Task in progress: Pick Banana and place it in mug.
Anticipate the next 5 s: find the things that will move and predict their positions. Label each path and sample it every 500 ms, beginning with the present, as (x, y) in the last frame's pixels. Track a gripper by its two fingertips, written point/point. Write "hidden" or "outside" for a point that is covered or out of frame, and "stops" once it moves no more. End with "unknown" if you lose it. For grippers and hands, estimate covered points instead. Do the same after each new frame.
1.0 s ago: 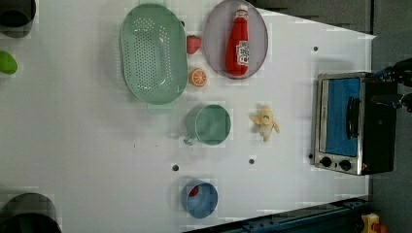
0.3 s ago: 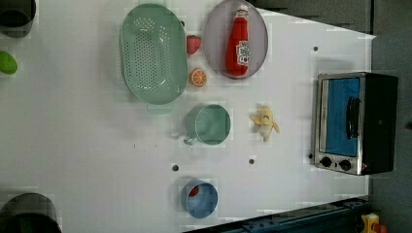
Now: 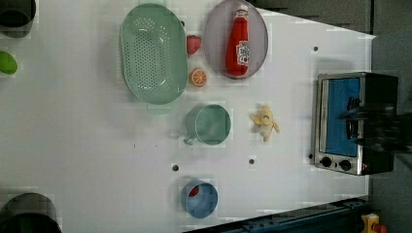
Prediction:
peeled yellow plush banana: (265, 122) (265, 122) (265, 122) (264, 119) (269, 121) (306, 114) (335, 112) (263, 129) (225, 142) (215, 128) (212, 131)
black robot gripper: (340, 116)/(356, 142) (277, 126)/(298, 138) (264, 117)/(283, 126) (254, 118)/(273, 126) (258, 127)/(268, 130) (295, 122)/(305, 128) (322, 121)/(334, 130) (250, 140)/(263, 148) (213, 153)/(225, 159) (214, 126)/(235, 145) (241, 124)/(265, 146)

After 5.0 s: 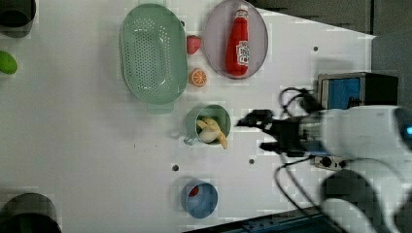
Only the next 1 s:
black robot gripper: (236, 124)/(260, 146) (296, 122)/(318, 147) (356, 120)/(376, 148)

